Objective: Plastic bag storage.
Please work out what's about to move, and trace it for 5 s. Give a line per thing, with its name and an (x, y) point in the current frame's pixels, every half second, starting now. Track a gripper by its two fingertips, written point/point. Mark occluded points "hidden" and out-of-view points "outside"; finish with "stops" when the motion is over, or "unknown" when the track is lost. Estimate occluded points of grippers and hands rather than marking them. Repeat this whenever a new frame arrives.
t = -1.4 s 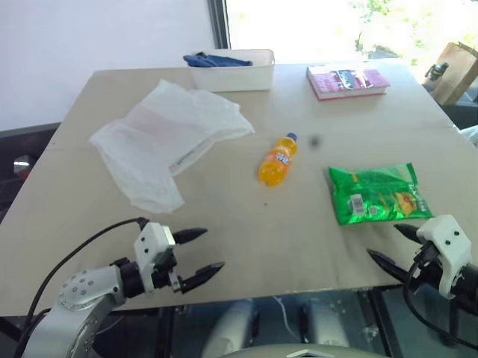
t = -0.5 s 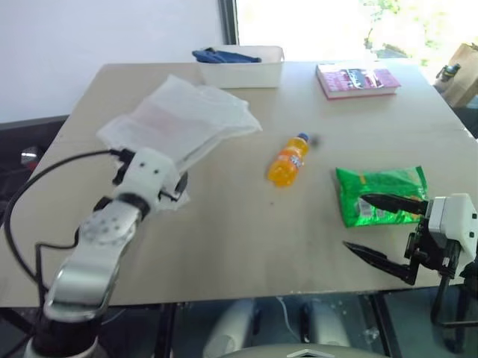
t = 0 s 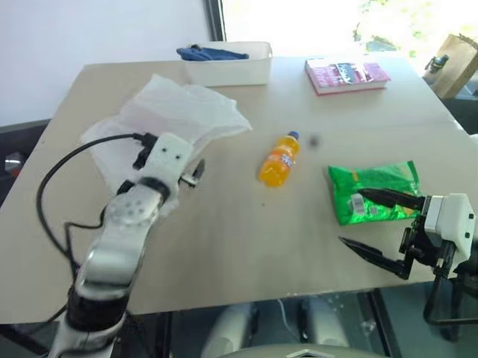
white plastic bag: (161, 134) (166, 133) (170, 133) (174, 128) (177, 129) (174, 131) (176, 135) (177, 141) (174, 170) (176, 185) (179, 194)
orange soda bottle: (279, 160) (282, 161) (285, 161) (287, 161) (276, 160) (271, 162) (271, 160) (249, 185) (238, 205) (225, 205) (212, 202)
green snack packet: (377, 193) (380, 194) (382, 195) (382, 196) (374, 192) (371, 189) (374, 190) (370, 189) (371, 189) (363, 186) (352, 183)
left gripper: (178, 148)/(203, 159) (178, 164)/(197, 171) (179, 179)/(190, 184) (193, 173)/(197, 175) (186, 145)/(188, 147) (179, 137)/(181, 139) (176, 146)/(178, 148) (184, 143)/(186, 145) (190, 189)/(192, 192) (201, 223)/(203, 225) (213, 250)/(216, 253)
right gripper: (338, 237)/(357, 191) (341, 238)/(361, 193) (345, 239)/(364, 194) (351, 240)/(373, 197) (293, 171)/(315, 151) (263, 152)/(285, 138) (257, 163)/(269, 138) (232, 197)/(250, 172) (223, 221)/(238, 191) (209, 222)/(226, 192) (192, 218)/(213, 189)

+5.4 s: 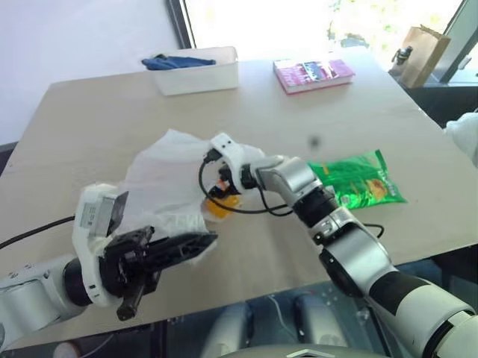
white plastic bag: (181, 188) (206, 171) (215, 162) (217, 163) (219, 165) (221, 165) (217, 166) (212, 169) (207, 162) (206, 158) (209, 162)
orange soda bottle: (211, 192) (216, 189) (223, 186) (224, 186) (225, 185) (226, 184) (223, 184) (218, 186) (220, 185) stops
green snack packet: (353, 183) (356, 185) (357, 186) (352, 185) (346, 185) (341, 185) (331, 186) (311, 178) (325, 164) (304, 156) (256, 156)
left gripper: (215, 233)/(218, 236) (207, 173)/(209, 175) (235, 133)/(238, 135) (233, 138)/(235, 141) (230, 144)/(232, 146) (227, 147)/(229, 149) (224, 141)/(226, 143) (222, 139)/(224, 142) (201, 108)/(204, 110) (182, 92)/(185, 95) (177, 117)/(181, 120)
right gripper: (202, 198)/(220, 170) (231, 176)/(252, 154) (232, 181)/(244, 153) (279, 183)/(288, 167) (326, 185)/(333, 182) (362, 188)/(366, 193) (354, 190)/(356, 193) (331, 194)/(333, 197) (345, 149)/(349, 148) (326, 127)/(330, 124) (277, 135)/(281, 132)

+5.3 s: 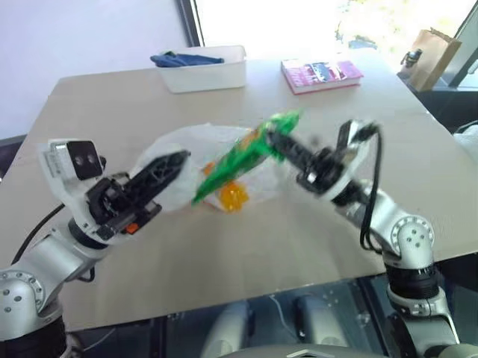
white plastic bag: (209, 166) (189, 168) (187, 175) (187, 175) (192, 177) (197, 178) (198, 164) (208, 118) (251, 88) (270, 129) (284, 158)
orange soda bottle: (223, 184) (215, 184) (219, 181) (218, 175) (227, 171) (233, 171) (232, 166) (235, 149) (269, 130) (278, 139) (284, 145)
green snack packet: (246, 155) (216, 164) (208, 151) (190, 163) (187, 167) (192, 165) (198, 157) (222, 124) (253, 90) (262, 117) (269, 136)
left gripper: (187, 151)/(190, 154) (210, 172)/(213, 175) (220, 215)/(222, 218) (217, 207)/(219, 210) (210, 180)/(212, 182) (210, 165)/(212, 168) (180, 117)/(183, 119) (90, 0)/(94, 0) outside outside (178, 192)/(199, 207)
right gripper: (265, 136)/(269, 132) (237, 177)/(239, 173) (227, 162)/(229, 159) (205, 179)/(212, 164) (219, 180)/(236, 164) (247, 166)/(266, 156) (268, 133)/(282, 127) (284, 65)/(287, 62) outside outside (347, 247)/(367, 228)

